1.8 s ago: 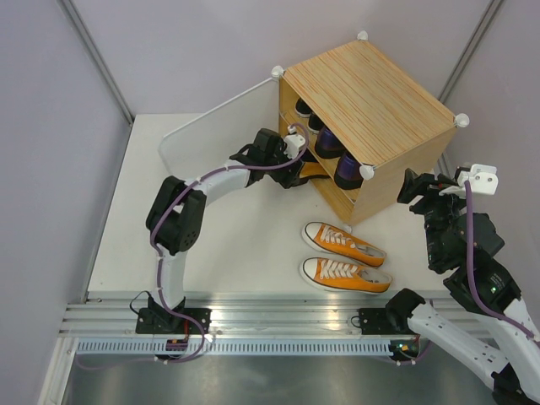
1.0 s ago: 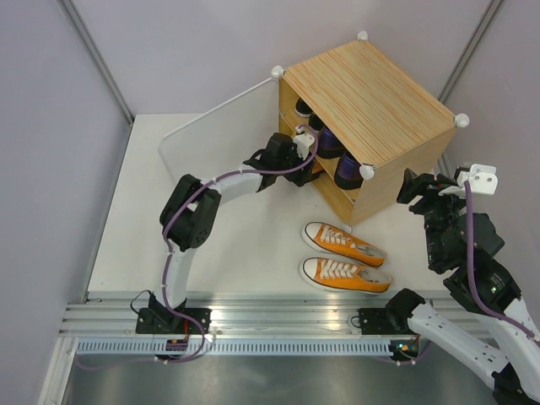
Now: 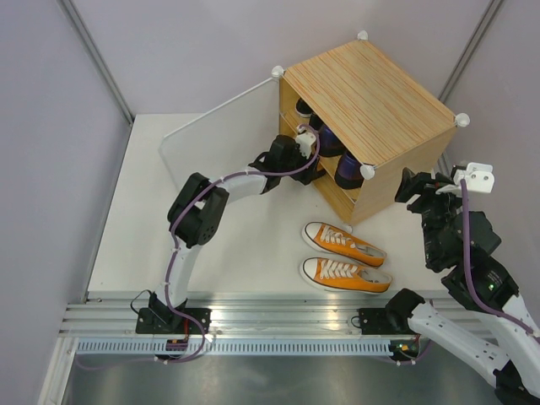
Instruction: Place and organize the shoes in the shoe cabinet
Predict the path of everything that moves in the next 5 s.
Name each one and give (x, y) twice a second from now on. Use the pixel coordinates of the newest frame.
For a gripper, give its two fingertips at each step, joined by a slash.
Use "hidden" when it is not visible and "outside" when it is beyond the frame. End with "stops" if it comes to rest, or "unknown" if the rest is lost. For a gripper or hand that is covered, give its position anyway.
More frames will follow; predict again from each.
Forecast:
robot's left gripper: (303, 164)/(317, 174) (295, 162)/(315, 175) (291, 165)/(304, 173) (299, 172)/(306, 176) (305, 165)/(312, 169) (306, 163)/(315, 169) (286, 163)/(305, 175) (233, 160)/(260, 176) (209, 204)/(237, 218) (205, 202)/(233, 216) (203, 202)/(231, 216)
robot's right gripper: (407, 168)/(436, 172) (409, 168)/(439, 173) (414, 169)/(444, 174) (415, 170)/(445, 176) (416, 170)/(446, 175) (414, 170)/(444, 175) (411, 176)/(440, 180) (377, 210)/(402, 210) (357, 244)/(375, 247) (351, 252)/(373, 259) (346, 262)/(373, 269)

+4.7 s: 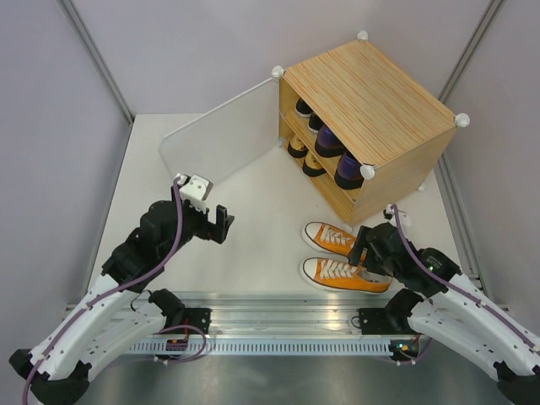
orange sneaker: (346, 275) (346, 275) (335, 271) (315, 267) (303, 264) (303, 264) (299, 265) (283, 256) (266, 240) stops
robot's left gripper: (204, 202)/(232, 216) (203, 202)/(231, 216) (202, 202)/(231, 216) (197, 201)/(226, 214) (197, 201)/(226, 214) (198, 201)/(227, 214) (198, 201)/(227, 215) (200, 202)/(228, 216) (200, 202)/(228, 216) (200, 202)/(228, 216) (224, 204)/(250, 214)
robot's right gripper: (349, 256)/(374, 263) (341, 264)/(368, 271) (305, 257)/(332, 261) (264, 223)/(286, 235) (292, 246)/(318, 249) (294, 262)/(322, 254) (290, 273)/(311, 263) (279, 264)/(279, 264) (263, 228)/(272, 229) (278, 220)/(299, 224) (315, 208)/(333, 208)

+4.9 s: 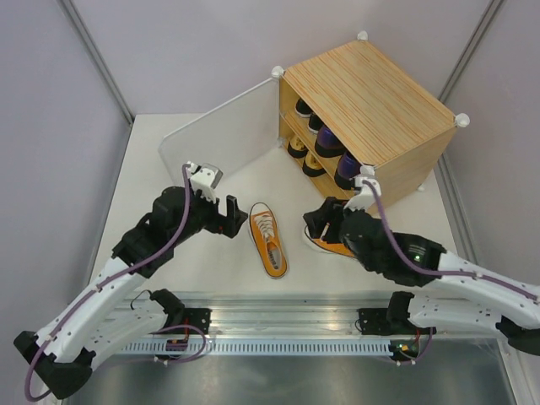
orange sneaker: (268, 240) (268, 240) (269, 240) (271, 239) (273, 238) (282, 237) (297, 248) (298, 248) (299, 248) (299, 244) (289, 236)
orange sneaker: (344, 244) (344, 244) (344, 244) (344, 244) (344, 244) (347, 245) (363, 252) stops
robot's left gripper: (220, 203)/(246, 214) (259, 247)/(284, 256) (267, 258)/(296, 263) (261, 257)/(290, 257) (262, 256)/(288, 258) (270, 252)/(292, 262) (279, 260)/(299, 277) (278, 265)/(301, 277) (276, 264)/(295, 273) (278, 260)/(294, 267) (269, 250)/(285, 255)
robot's right gripper: (306, 214)/(325, 215) (350, 197)/(368, 198) (362, 198)/(381, 198) (365, 199)/(385, 198) (366, 199)/(386, 198) (372, 199)/(392, 198) (374, 198)/(395, 198) (379, 198)/(399, 198) (383, 198)/(403, 199) stops

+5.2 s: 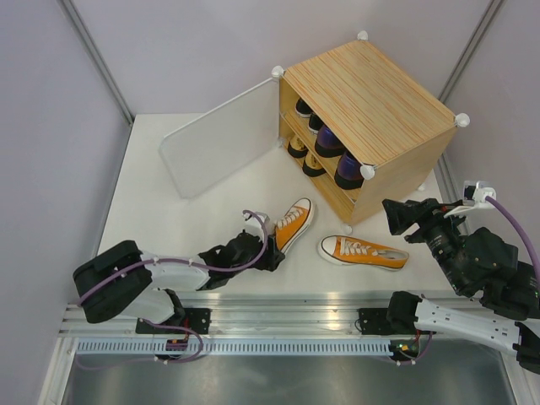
orange sneaker: (285, 232) (296, 222) (313, 210) (328, 197) (340, 186) (345, 181) (345, 181) (342, 183) (339, 185) (342, 182) (345, 180)
robot's left gripper: (269, 249)/(283, 254) (283, 241)/(297, 246) (295, 220)/(309, 227) (301, 207)/(316, 216) (308, 198)/(322, 207) (312, 193)/(325, 202) (314, 192)/(327, 202) (302, 199)/(321, 213) (307, 204)/(314, 210) (311, 203)/(314, 206) (313, 194)/(316, 195)
robot's right gripper: (385, 199)/(406, 200) (388, 198)/(409, 200) (392, 198)/(415, 199) (400, 196)/(423, 198) (406, 194)/(429, 196) (412, 193)/(435, 196) (415, 192)/(438, 196) stops

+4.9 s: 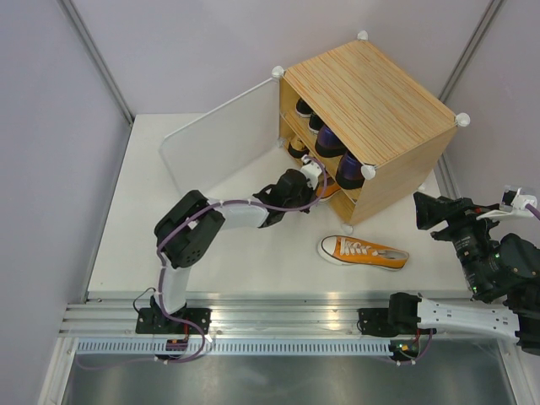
orange sneaker: (344, 181) (348, 177) (350, 174) (351, 172) (353, 170) hidden hidden hidden hidden (357, 165) (357, 165)
robot's left gripper: (312, 196)/(315, 198) (318, 193)/(321, 195) (321, 191)/(324, 193) (321, 187)/(325, 188) (322, 188)/(328, 189) (323, 185)/(331, 185) (324, 183)/(334, 181) (324, 182)/(336, 179) (324, 183)/(336, 180) (314, 195)/(326, 193) (307, 221)/(320, 223)
robot's right gripper: (416, 192)/(438, 195) (418, 191)/(440, 195) (418, 190)/(440, 194) (418, 190)/(440, 194) (420, 189)/(442, 194) (424, 189)/(445, 194) (427, 189)/(447, 194) (430, 189)/(449, 194) (430, 189)/(448, 194) (425, 191)/(442, 195) (401, 201)/(419, 204)

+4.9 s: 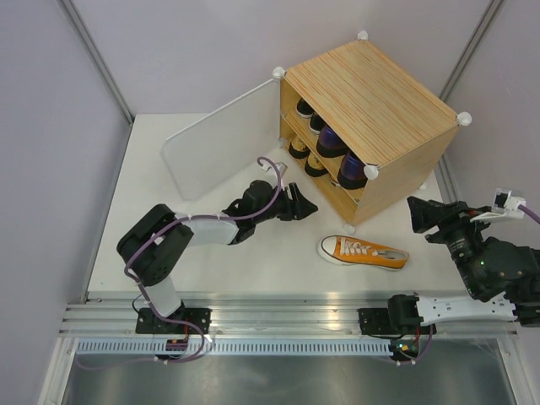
orange sneaker: (364, 252) (364, 252) (364, 252) (364, 252) (364, 252) (364, 252) (339, 247) (322, 234) (310, 231) (303, 230) (303, 230)
robot's left gripper: (305, 208)/(317, 208) (307, 246)/(322, 247) (316, 249)/(332, 245) (321, 252)/(335, 247) (323, 245)/(333, 240) (322, 251)/(330, 248) (301, 241)/(305, 239) (285, 218)/(290, 220) (259, 202)/(276, 207) (244, 194)/(265, 199) (205, 201)/(230, 206)
robot's right gripper: (409, 196)/(427, 199) (394, 209)/(411, 211) (396, 211)/(412, 213) (397, 211)/(413, 213) (398, 210)/(413, 212) (398, 209)/(412, 212) (397, 210)/(411, 212) (395, 210)/(410, 212) (396, 211)/(411, 212) (368, 220)/(386, 217) (336, 248)/(356, 241)

